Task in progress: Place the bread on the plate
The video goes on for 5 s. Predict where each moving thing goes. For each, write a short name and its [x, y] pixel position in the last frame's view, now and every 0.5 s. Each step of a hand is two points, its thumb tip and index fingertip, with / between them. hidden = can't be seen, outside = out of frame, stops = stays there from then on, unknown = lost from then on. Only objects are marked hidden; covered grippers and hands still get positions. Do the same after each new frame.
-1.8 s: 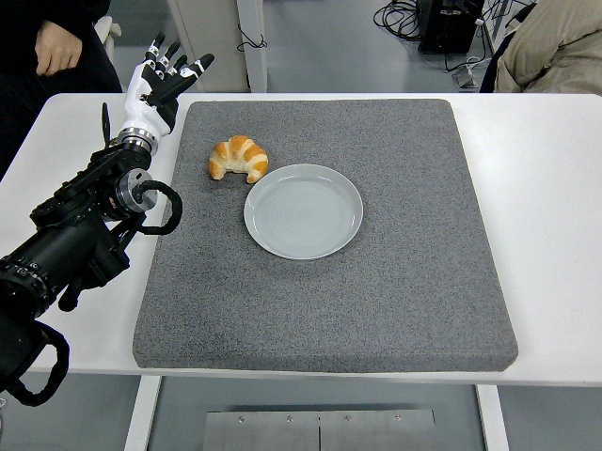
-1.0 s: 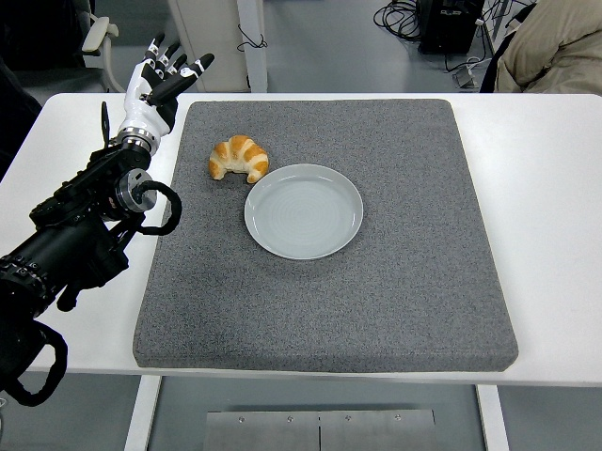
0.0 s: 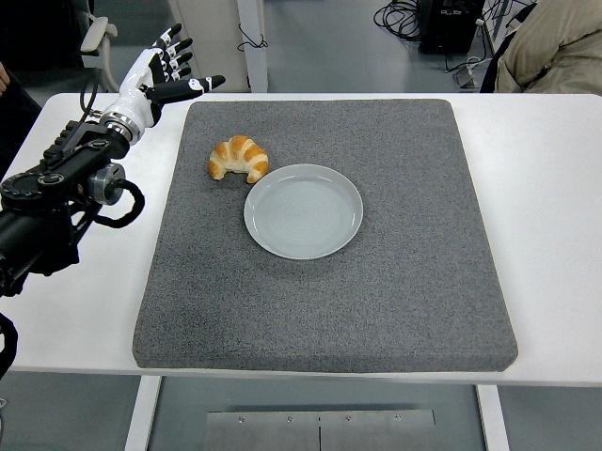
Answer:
croissant: [238, 158] [238, 158] [238, 158] [238, 158] [238, 158] [238, 158] [238, 158] [239, 158] [237, 140] [227, 96] [228, 68]
black and white robot hand: [224, 79]/[180, 26] [225, 113]/[202, 42] [230, 144]/[233, 69] [230, 161]/[246, 87] [232, 169]/[253, 97] [235, 177]/[258, 107] [236, 180]/[259, 120] [235, 179]/[257, 134] [233, 158]/[254, 124] [223, 114]/[243, 80] [225, 87]/[245, 51]

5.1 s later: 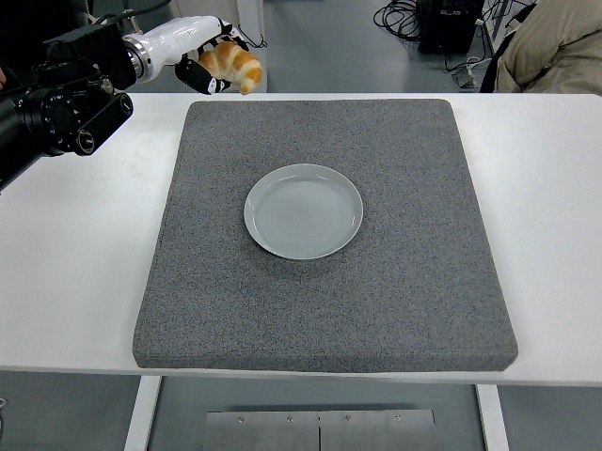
croissant: [229, 66] [280, 76] [316, 100] [334, 125] [326, 150] [318, 170] [311, 185] [313, 193] [312, 198] [315, 203] [314, 206]
black and white robot hand: [228, 85]/[247, 49] [277, 95]/[300, 60] [312, 118]/[338, 82] [328, 142]/[357, 108] [320, 165]/[350, 135] [313, 183]/[342, 155] [305, 198]/[335, 171] [306, 207]/[336, 180] [305, 212]/[334, 185] [308, 219]/[347, 175] [301, 221]/[349, 163]

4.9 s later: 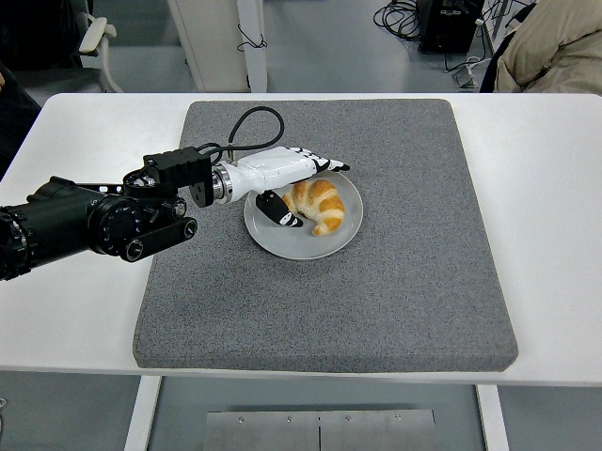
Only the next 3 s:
black and white robot hand: [302, 224]/[349, 168] [296, 212]/[348, 146] [295, 153]/[327, 64] [279, 92]/[270, 10] [270, 60]/[233, 0] [233, 43]/[180, 0] [208, 42]/[153, 11]

